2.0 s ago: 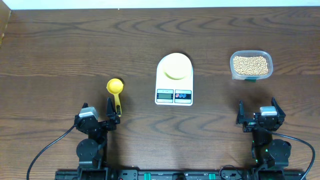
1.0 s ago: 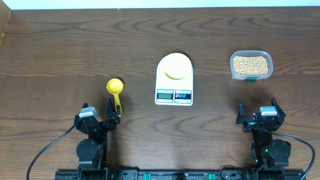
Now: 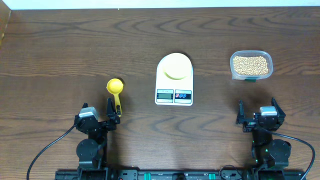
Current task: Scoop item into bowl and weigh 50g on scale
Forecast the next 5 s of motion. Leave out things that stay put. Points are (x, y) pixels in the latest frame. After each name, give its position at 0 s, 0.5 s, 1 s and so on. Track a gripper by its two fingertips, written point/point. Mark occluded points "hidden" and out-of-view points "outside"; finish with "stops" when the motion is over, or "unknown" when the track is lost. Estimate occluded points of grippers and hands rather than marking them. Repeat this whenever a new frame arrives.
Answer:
robot's left gripper: (87, 103)/(109, 99) (87, 103)/(109, 99) (87, 103)/(109, 99) (87, 103)/(109, 99) (87, 103)/(109, 99) (87, 103)/(109, 99) (87, 103)/(109, 99) (87, 103)/(109, 99) (86, 103)/(108, 99) (84, 102)/(107, 98) (78, 98)/(101, 93)

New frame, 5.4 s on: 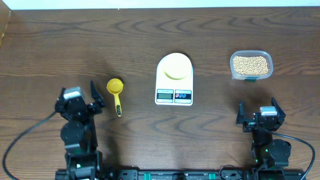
robot's left gripper: (65, 87)/(90, 80) (49, 63)/(75, 56) (44, 52)/(71, 46) (44, 47)/(71, 41) (56, 45)/(81, 41) (65, 45)/(88, 42) (71, 51)/(94, 48) (84, 60)/(105, 58) (84, 62)/(105, 60) (86, 66)/(106, 64) (89, 76)/(109, 74)

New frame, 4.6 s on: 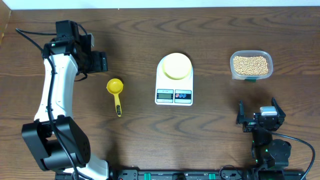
robot's left gripper: (86, 67)/(106, 65) (90, 78)/(109, 75) (88, 80)/(108, 78) (91, 83)/(110, 81) (92, 83)/(111, 82) (96, 84)/(115, 83) (98, 86)/(116, 85) (98, 86)/(116, 85) (98, 86)/(116, 85) (103, 85)/(110, 85) (106, 84)/(107, 84)

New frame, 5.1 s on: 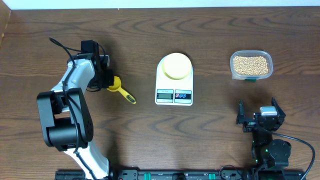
yellow measuring scoop: (118, 89) (118, 88) (116, 74) (115, 51) (115, 32) (116, 28) (116, 27) (116, 26) (116, 26) (115, 22) (115, 21)
robot's left gripper: (106, 84)/(107, 84) (106, 83)/(107, 83) (103, 69)/(104, 69) (97, 46)/(98, 46) (101, 33)/(102, 32) (103, 30)/(103, 30) (103, 30)/(104, 29) (103, 30)/(104, 29) (103, 30)/(104, 29) (102, 25)/(102, 25) (102, 25)/(102, 25)

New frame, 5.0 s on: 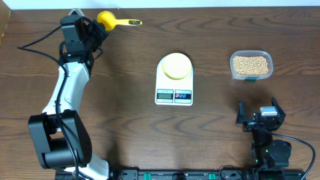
yellow measuring scoop: (115, 21) (115, 21) (115, 21) (115, 22) (115, 22) (121, 23) (134, 25) (137, 27) (136, 29) (136, 31) (136, 34)
robot's left gripper: (102, 25)/(102, 25) (102, 25)/(102, 25) (102, 25)/(102, 25) (102, 25)/(102, 25) (102, 27)/(103, 26) (106, 28)/(107, 27) (125, 28)/(125, 28) (125, 31)/(125, 31) (122, 32)/(123, 31) (123, 35)/(123, 35) (123, 37)/(123, 36)
robot's right gripper: (241, 101)/(271, 99) (244, 97)/(273, 98) (253, 93)/(277, 95) (248, 81)/(270, 85) (234, 44)/(254, 42) (220, 41)/(235, 36) (212, 39)/(225, 40) (212, 41)/(225, 43) (213, 42)/(225, 45) (210, 50)/(223, 56) (208, 48)/(222, 52)

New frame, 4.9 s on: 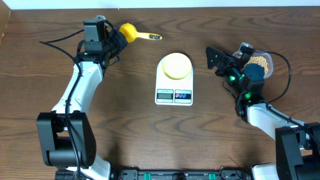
yellow measuring scoop: (136, 34) (137, 35) (148, 38) (157, 42) (160, 42) (163, 41) (167, 41) stops
robot's left gripper: (123, 37)/(123, 36) (123, 38)/(124, 37) (134, 39)/(135, 38) (144, 40)/(145, 40) (146, 41)/(147, 41) (150, 42)/(151, 42) (158, 44)/(158, 44) stops
robot's right gripper: (208, 48)/(222, 53) (209, 46)/(220, 48) (198, 44)/(210, 47) (191, 38)/(204, 39) (182, 41)/(196, 40) (175, 44)/(190, 42) (171, 43)/(183, 40) (175, 40)/(184, 39) (177, 39)/(183, 39) stops

